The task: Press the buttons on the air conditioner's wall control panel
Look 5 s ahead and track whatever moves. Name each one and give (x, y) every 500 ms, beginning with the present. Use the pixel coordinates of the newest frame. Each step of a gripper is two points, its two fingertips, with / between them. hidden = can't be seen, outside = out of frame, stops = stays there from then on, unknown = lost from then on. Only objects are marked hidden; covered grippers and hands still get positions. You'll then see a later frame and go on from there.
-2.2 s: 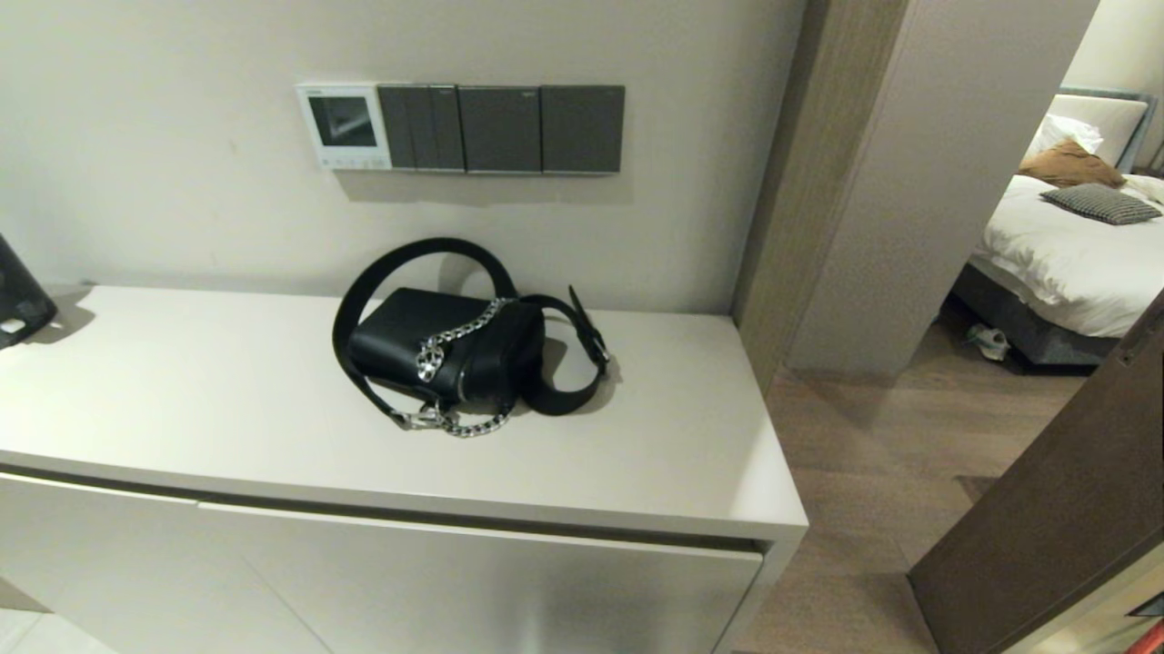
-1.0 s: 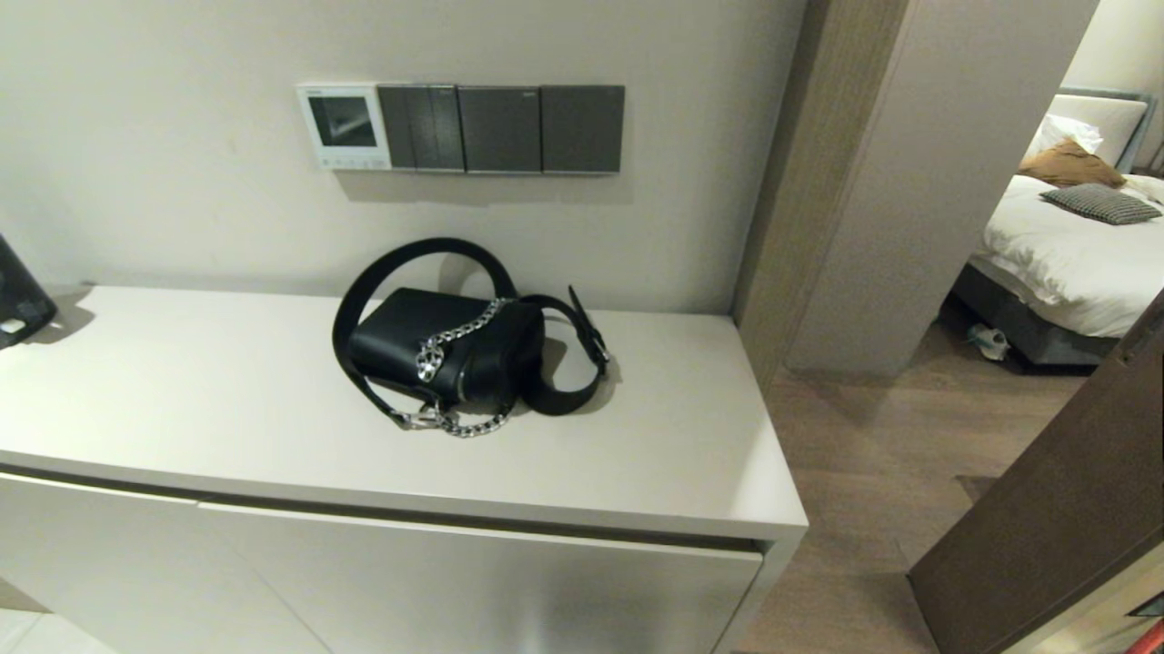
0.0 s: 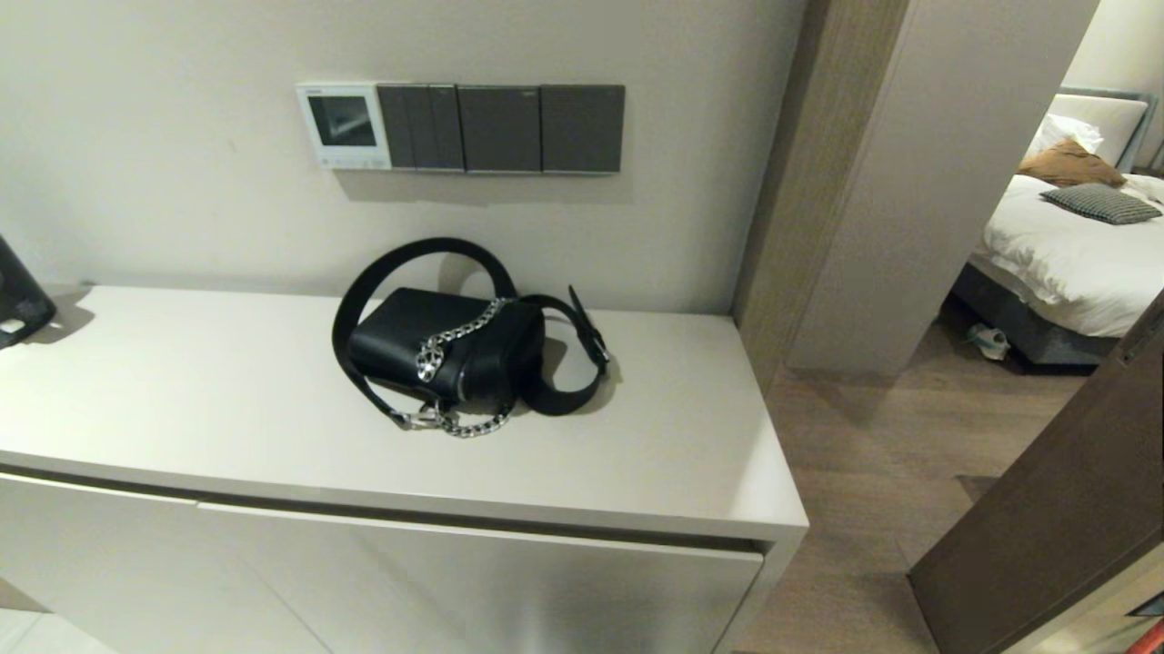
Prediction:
left gripper: outside (267, 149)/(273, 153) (301, 158)/(306, 162) (350, 171)/(355, 174) (373, 165)/(378, 168) (376, 161)/(382, 163) (376, 160)/(382, 162) (375, 161)/(381, 163) (375, 161)/(380, 163) (369, 160)/(375, 162) (364, 161)/(369, 163)

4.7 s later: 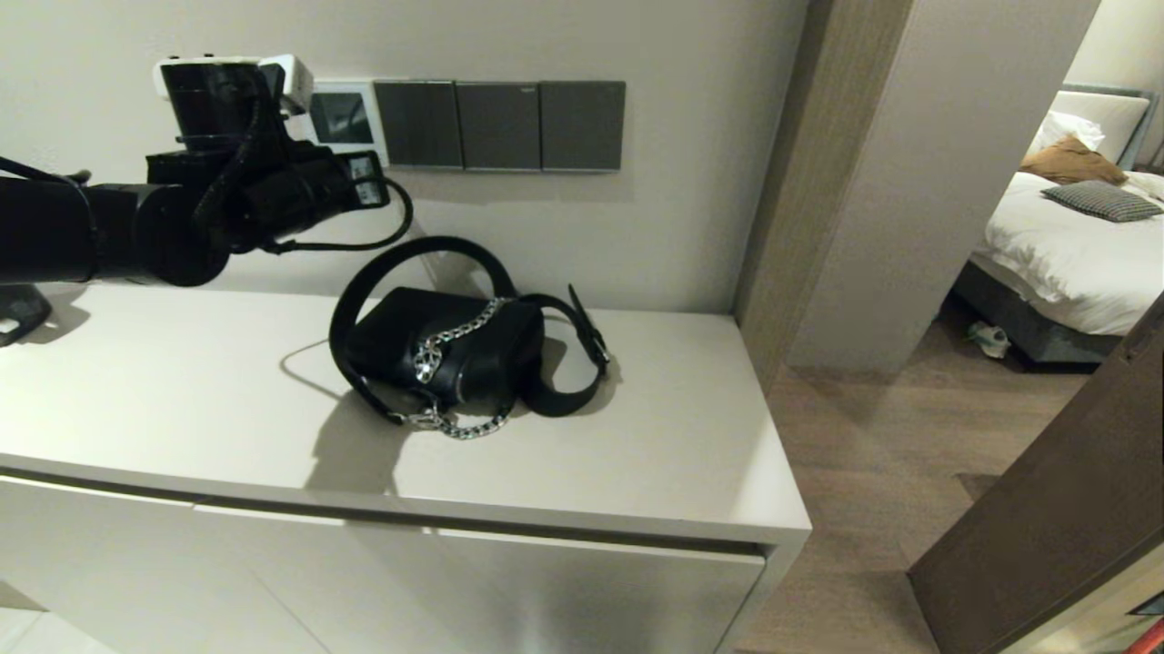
left gripper: (367, 160)/(373, 162) (362, 162)/(368, 163) (369, 157)/(374, 159) (375, 160)/(380, 162) (371, 170)/(376, 171) (361, 168)/(366, 170) (353, 158)/(358, 160) (327, 156)/(333, 158) (332, 160)/(337, 162) (338, 160)/(343, 162) (345, 160)/(351, 162)

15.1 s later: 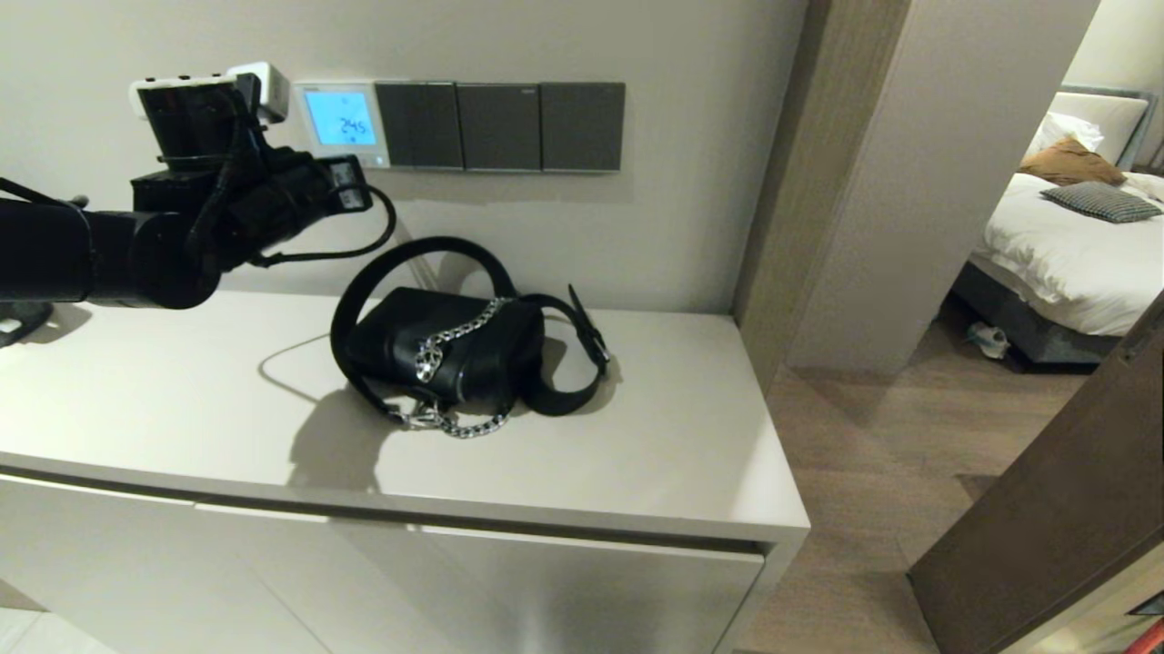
left gripper: (349, 162)/(355, 163) (351, 162)/(356, 164) (347, 165)/(353, 167) (243, 205)/(249, 210) (138, 246)/(145, 252) (25, 402)/(33, 408) (0, 579)/(6, 585) outside outside outside outside

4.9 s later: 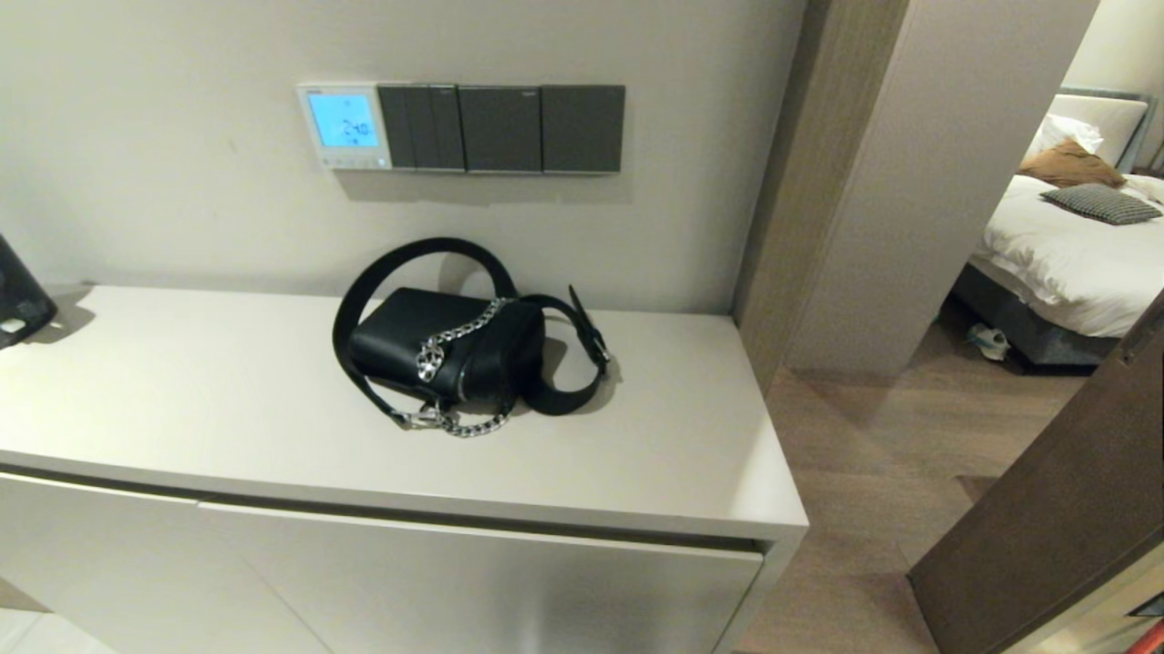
left gripper: outside outside outside outside outside outside outside outside (395, 169)/(400, 173) (371, 158)/(376, 161) (374, 162)/(379, 165)

